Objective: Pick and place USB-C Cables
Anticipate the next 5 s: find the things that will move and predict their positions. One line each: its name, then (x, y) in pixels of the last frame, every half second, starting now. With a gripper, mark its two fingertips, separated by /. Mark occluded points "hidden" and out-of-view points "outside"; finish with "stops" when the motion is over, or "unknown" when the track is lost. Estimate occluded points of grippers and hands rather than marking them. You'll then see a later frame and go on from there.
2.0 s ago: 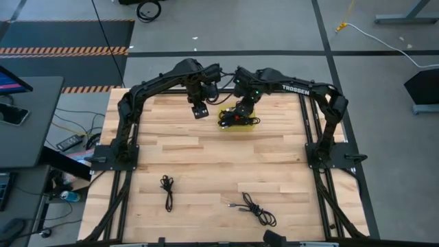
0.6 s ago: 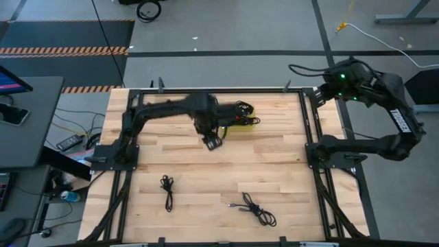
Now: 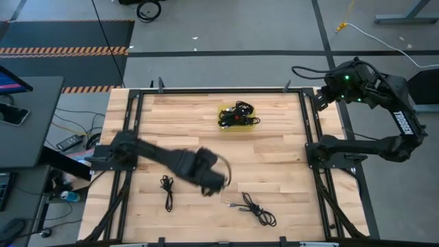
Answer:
small coiled black cable: (167, 192) (167, 192) (167, 192) hidden hidden hidden hidden (172, 191) (189, 184) (218, 145) (227, 128)
robot's left gripper: (201, 169)/(205, 174) (174, 194)/(179, 195) (162, 204)/(168, 204) (169, 188)/(175, 188) (159, 192)/(168, 192) (159, 194)/(170, 193) (164, 193)/(175, 192) (165, 193)/(174, 192) (184, 186)/(185, 186) (212, 136)/(212, 137) (228, 106)/(228, 107)

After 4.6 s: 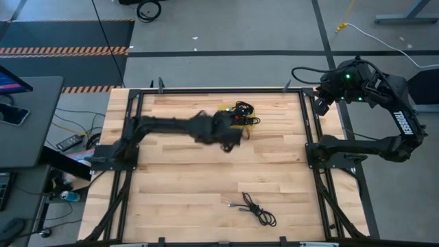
small coiled black cable: (224, 136) (228, 126) (233, 115) stops
robot's left gripper: (217, 128)/(217, 129) (228, 104)/(229, 104) (231, 120)/(231, 121) (232, 119)/(232, 120) (233, 120)/(232, 126) (231, 96)/(232, 104) (216, 104)/(221, 111) (213, 131)/(220, 138) (212, 148)/(218, 156) stops
robot's right gripper: (312, 93)/(315, 89) (309, 86)/(312, 83) (306, 79)/(310, 77) (306, 79)/(310, 77) (306, 79)/(310, 77) (306, 81)/(310, 79) (298, 108)/(300, 105) (284, 154)/(284, 151) (275, 188)/(274, 185) (268, 207)/(270, 201) (269, 221)/(270, 214)

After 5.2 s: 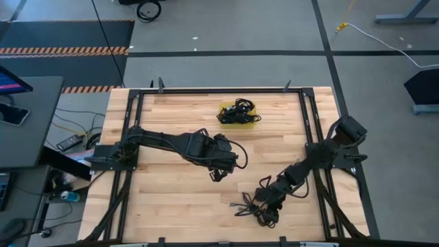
large bundled black cable: (255, 210) (251, 212) (255, 163) (257, 102) (241, 93) (236, 105) (237, 105) (238, 107) (239, 110) stops
robot's left gripper: (213, 149)/(217, 158) (213, 148)/(217, 157) (214, 140)/(218, 148) (213, 129)/(218, 137) (212, 126)/(218, 134) (211, 121)/(216, 129) stops
robot's right gripper: (265, 224)/(267, 217) (264, 222)/(264, 221) (262, 174)/(262, 173) (267, 107)/(268, 106) (248, 95)/(248, 95) (248, 105)/(248, 104) (251, 103)/(251, 103) (252, 113)/(252, 112) (251, 111)/(251, 106) (245, 107)/(246, 100) (239, 106)/(239, 106)

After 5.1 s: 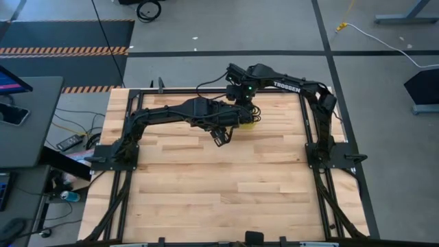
large bundled black cable: (241, 113) (234, 126) (236, 134) stops
robot's left gripper: (214, 119)/(219, 127) (214, 119)/(218, 127) (214, 119)/(218, 127) (211, 120)/(215, 128) (211, 121)/(216, 129) (212, 121)/(216, 129) (212, 124)/(216, 132) (211, 125)/(214, 133) (203, 127)/(207, 134) (187, 111)/(191, 117) (188, 108)/(191, 114)
robot's right gripper: (238, 107)/(238, 106) (234, 115)/(234, 115) (237, 101)/(237, 101) (244, 126)/(244, 124) (239, 134)/(239, 126) (241, 136)/(241, 128) (238, 136)/(238, 129) (236, 125)/(236, 116) (246, 114)/(248, 107) (243, 132)/(244, 125) (240, 136)/(240, 128)

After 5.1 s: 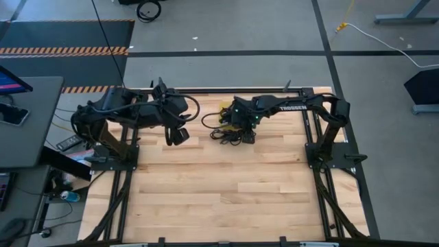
large bundled black cable: (236, 134) (236, 136) (234, 128) (234, 123) (236, 120) stops
robot's left gripper: (188, 108)/(191, 114) (188, 108)/(191, 114) (188, 108)/(191, 114) (188, 108)/(191, 114) (188, 108)/(191, 114) (188, 108)/(191, 114) (188, 108)/(191, 114) (190, 114)/(193, 119) (214, 136)/(217, 140) (210, 132)/(213, 138) (211, 132)/(216, 140)
robot's right gripper: (241, 136)/(241, 129) (244, 139)/(244, 133) (237, 134)/(237, 133) (241, 109)/(241, 108) (245, 119)/(245, 119) (243, 120)/(244, 117) (243, 119)/(244, 114) (248, 98)/(249, 92) (251, 73)/(253, 68) (258, 72)/(260, 66) (265, 69)/(267, 63)

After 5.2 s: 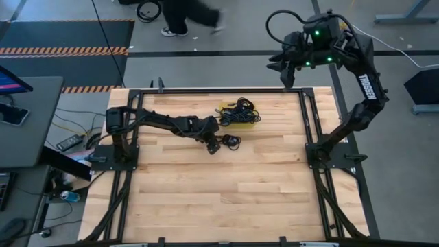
small coiled black cable: (226, 141) (238, 144) (238, 118) (238, 106) (238, 113) stops
robot's left gripper: (213, 136)/(218, 143) (228, 141)/(228, 142) (232, 102)/(232, 103) (229, 105)/(229, 105) (224, 114)/(224, 114) (227, 104)/(230, 108) (225, 82)/(229, 85) (217, 80)/(220, 84) (220, 102)/(222, 107) stops
robot's right gripper: (267, 67)/(269, 61) (269, 65)/(271, 59) (271, 66)/(273, 60) (274, 64)/(276, 58) (274, 62)/(276, 56) (274, 62)/(276, 56) (273, 66)/(275, 60) (260, 69)/(260, 69) (247, 86)/(247, 86) (241, 97)/(241, 97) (239, 104)/(239, 104)

